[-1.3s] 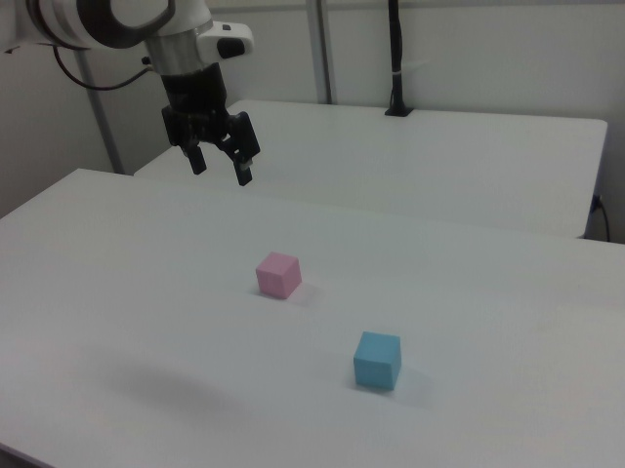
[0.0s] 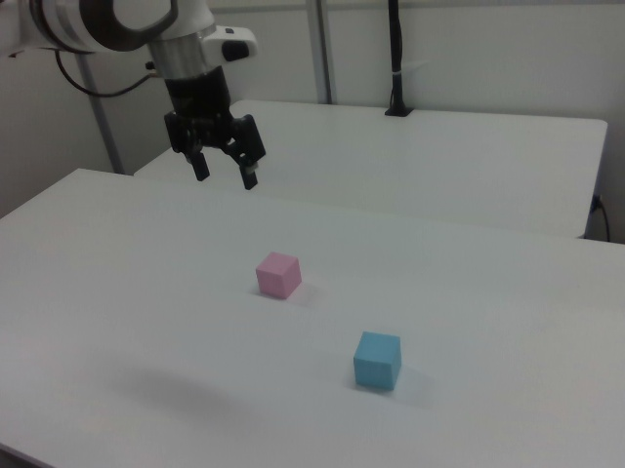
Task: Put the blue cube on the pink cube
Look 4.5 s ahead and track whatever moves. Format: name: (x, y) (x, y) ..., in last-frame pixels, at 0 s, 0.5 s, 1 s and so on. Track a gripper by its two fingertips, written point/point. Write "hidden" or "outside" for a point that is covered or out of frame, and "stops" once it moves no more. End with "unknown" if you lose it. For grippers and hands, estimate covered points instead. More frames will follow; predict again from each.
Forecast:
blue cube: (378, 361) (378, 361) (378, 361) (366, 342) (343, 308) (321, 274) (298, 259) (275, 250) stops
gripper: (253, 187)/(209, 180) (328, 242)/(269, 242) (380, 323)/(325, 322) (409, 354)/(357, 352) (397, 359)/(360, 355) (349, 290)/(318, 284) (302, 249)/(276, 243) (289, 251)/(266, 245) (295, 248)/(263, 243) (301, 212)/(264, 206)

